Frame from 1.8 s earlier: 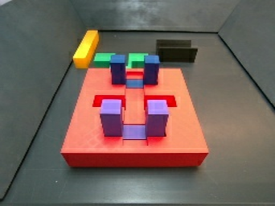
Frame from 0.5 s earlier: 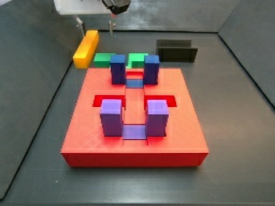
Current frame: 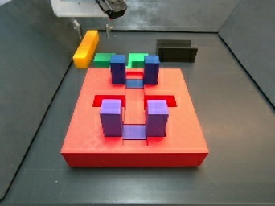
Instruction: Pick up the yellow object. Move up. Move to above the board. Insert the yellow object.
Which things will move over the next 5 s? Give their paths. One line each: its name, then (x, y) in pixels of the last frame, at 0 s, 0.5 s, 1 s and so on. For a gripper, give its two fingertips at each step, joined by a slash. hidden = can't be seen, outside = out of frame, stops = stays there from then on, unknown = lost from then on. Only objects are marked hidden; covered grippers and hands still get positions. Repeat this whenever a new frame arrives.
yellow bar: (86, 49) (86, 49) (86, 49) (86, 49) (86, 49) (86, 49) (87, 48) (88, 48) (87, 47) (87, 41) hidden
gripper: (107, 37)/(82, 38) (104, 39)/(79, 39) (103, 42)/(79, 41) (101, 45)/(77, 44) (102, 49)/(78, 47) (102, 50)/(79, 48) (96, 49)/(85, 48) (95, 49)/(84, 48) (94, 48)/(83, 48) (96, 47)/(85, 46) (94, 26)/(83, 26)

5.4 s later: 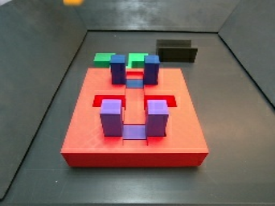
yellow bar: hidden hidden hidden hidden hidden hidden hidden (154, 61) (152, 63) (150, 66) (142, 68)
gripper: outside outside outside outside outside (166, 0)/(139, 0) (166, 47)/(144, 47) (163, 59)/(142, 59) (160, 64)/(140, 64) (159, 66)/(138, 65) (152, 67)/(131, 66)

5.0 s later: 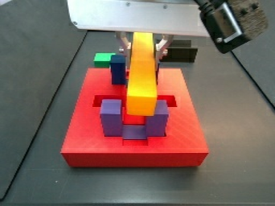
yellow bar: (142, 68) (140, 69) (137, 73) (135, 76) (135, 79) (135, 83) (134, 88) (134, 92) (134, 97) (134, 101) (136, 102)
gripper: (152, 67)/(131, 66) (150, 68)/(129, 67) (147, 70)/(126, 69) (145, 73)/(124, 72) (145, 74)/(125, 73) (145, 79)/(124, 78) (145, 84)/(125, 83) (143, 87)/(124, 86) (143, 93)/(124, 92) (143, 97)/(124, 96) (144, 98)/(126, 97)

